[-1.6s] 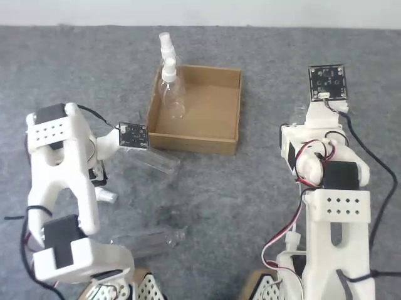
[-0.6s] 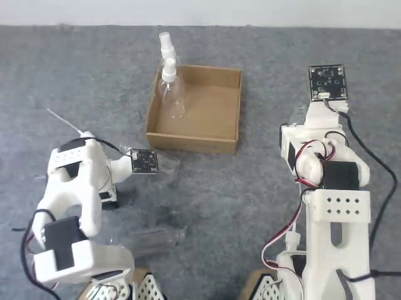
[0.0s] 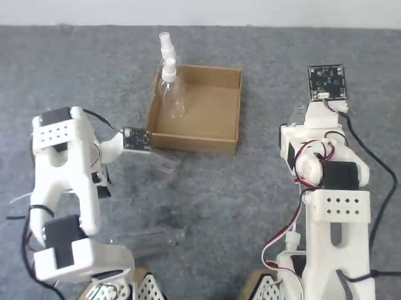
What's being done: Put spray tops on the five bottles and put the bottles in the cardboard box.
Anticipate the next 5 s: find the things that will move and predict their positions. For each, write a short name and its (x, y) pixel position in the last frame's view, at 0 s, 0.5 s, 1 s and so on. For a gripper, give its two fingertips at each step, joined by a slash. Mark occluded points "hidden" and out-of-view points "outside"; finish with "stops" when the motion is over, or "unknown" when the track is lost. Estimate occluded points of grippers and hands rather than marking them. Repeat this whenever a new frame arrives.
white spray top with tube: (66, 191) hidden hidden (117, 134) (122, 120) (132, 107) (134, 103) (134, 114) (148, 126) (153, 134) (157, 134)
clear plastic bottle: (304, 133) (287, 139) (269, 146) (255, 146) (251, 151) (242, 157) (236, 160) (226, 171) (212, 177) (206, 180) (206, 181)
left gripper: (89, 184)/(93, 196) (88, 168)/(96, 176) (88, 152)/(98, 156) (111, 109)/(124, 108) (114, 85)/(132, 86) (120, 67)/(140, 67) (113, 56)/(134, 56) (104, 73)/(128, 72) (121, 89)/(143, 89) (126, 100)/(148, 101) (132, 99)/(154, 102)
right gripper: (287, 130)/(320, 129) (269, 136)/(301, 132) (251, 142)/(282, 134) (238, 146)/(268, 135) (234, 150)/(262, 136) (223, 156)/(253, 139) (217, 159)/(246, 141) (207, 172)/(232, 151) (193, 182)/(216, 157) (187, 187)/(208, 161) (186, 190)/(207, 163)

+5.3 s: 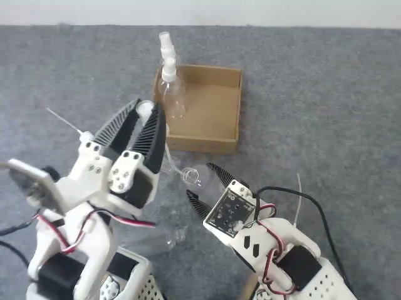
white spray top with tube: (163, 134) (179, 145) (183, 149) (187, 152) (200, 155) (203, 155) (208, 153) (209, 152) (209, 152) (207, 155) (204, 160)
clear plastic bottle: (206, 181) (204, 180) (202, 177) (204, 174) (211, 171) (214, 168) (218, 167) (219, 166) (219, 166) (215, 167) (209, 167)
left gripper: (139, 98)/(159, 103) (166, 110)/(185, 114) (173, 114)/(190, 118) (177, 121)/(193, 125) (188, 128)/(205, 133) (192, 130)/(207, 136) (194, 132)/(217, 141) (179, 125)/(206, 133) (149, 117)/(177, 121) (142, 119)/(168, 122) (152, 127)/(177, 131)
right gripper: (186, 190)/(207, 163) (185, 189)/(206, 162) (181, 184)/(203, 159) (184, 181)/(206, 155) (191, 177)/(213, 151) (194, 174)/(217, 149) (198, 166)/(223, 147) (199, 164)/(225, 146) (198, 164)/(225, 146) (195, 166)/(222, 148) (190, 170)/(216, 150)

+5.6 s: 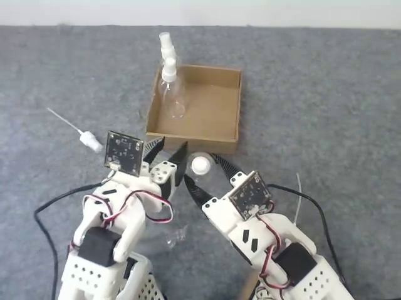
white spray top with tube: (200, 166) (200, 164) (198, 151) (178, 124) (162, 106) (160, 104) (164, 98) (164, 103) stops
clear plastic bottle: (201, 168) (200, 165) (196, 151) (178, 129) (165, 113) (164, 112) (167, 109) (167, 113) (167, 117) (168, 118) (168, 120)
left gripper: (165, 137)/(187, 141) (120, 131)/(143, 128) (110, 131)/(132, 126) (90, 128)/(113, 120) stops
right gripper: (184, 174)/(210, 153) (183, 172)/(210, 150) (179, 158)/(207, 134) (160, 133)/(190, 111) (145, 112)/(173, 92) (144, 111)/(172, 94) (149, 106)/(175, 92) (150, 112)/(176, 97) (153, 116)/(179, 101) (153, 117)/(181, 101) (153, 118)/(183, 101)

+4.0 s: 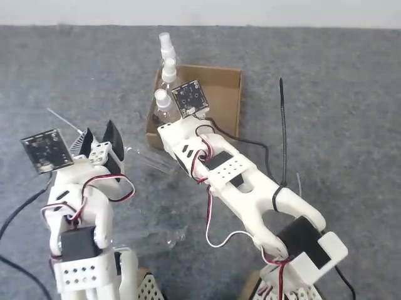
right gripper: (153, 116)/(179, 101) (153, 117)/(181, 101) (153, 118)/(183, 101) (154, 119)/(185, 101) (157, 121)/(188, 103) (163, 123)/(194, 104) (191, 116)/(222, 102) (249, 141)/(281, 131) (291, 167)/(323, 163) (292, 194)/(323, 190) (287, 211)/(315, 208)

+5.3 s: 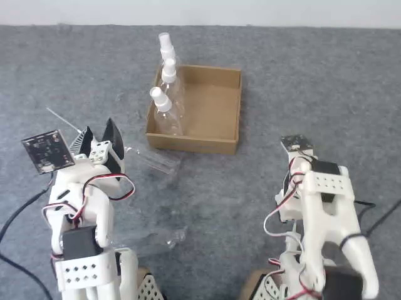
white spray top with tube: (294, 225) (293, 225) (291, 225) (289, 226) (289, 226) (289, 226) (289, 226) (282, 230) (279, 232) (277, 233) (275, 234)
right gripper: (283, 220)/(311, 217) (282, 222)/(309, 218) (280, 225)/(307, 219) (280, 228)/(306, 222) (281, 234)/(305, 228) (281, 235)/(305, 229) (281, 237)/(301, 231) (281, 236)/(295, 232) (276, 231)/(289, 228) (271, 236)/(286, 232) (270, 237)/(285, 233)

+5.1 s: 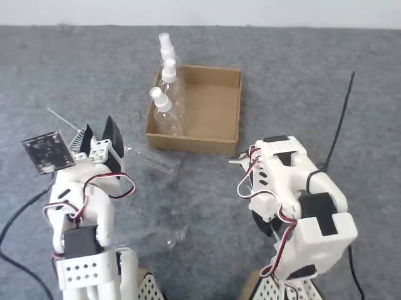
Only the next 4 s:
white spray top with tube: (274, 234) (267, 239) (262, 242) (262, 242) (262, 242) hidden hidden hidden (262, 242)
left gripper: (88, 123)/(110, 115) (86, 124)/(107, 115) (82, 125)/(104, 116) (83, 126)/(106, 118) (123, 130)/(145, 127) (167, 144)/(186, 148) (207, 161)/(223, 170) (231, 187)/(241, 200) (256, 212)/(259, 230)
right gripper: (270, 237)/(284, 232) (241, 233)/(254, 228) (219, 223)/(231, 217) (231, 193)/(244, 186) (251, 179)/(265, 172) (216, 192)/(226, 183) (196, 197)/(202, 188) (233, 171)/(240, 165) (269, 145)/(278, 142)

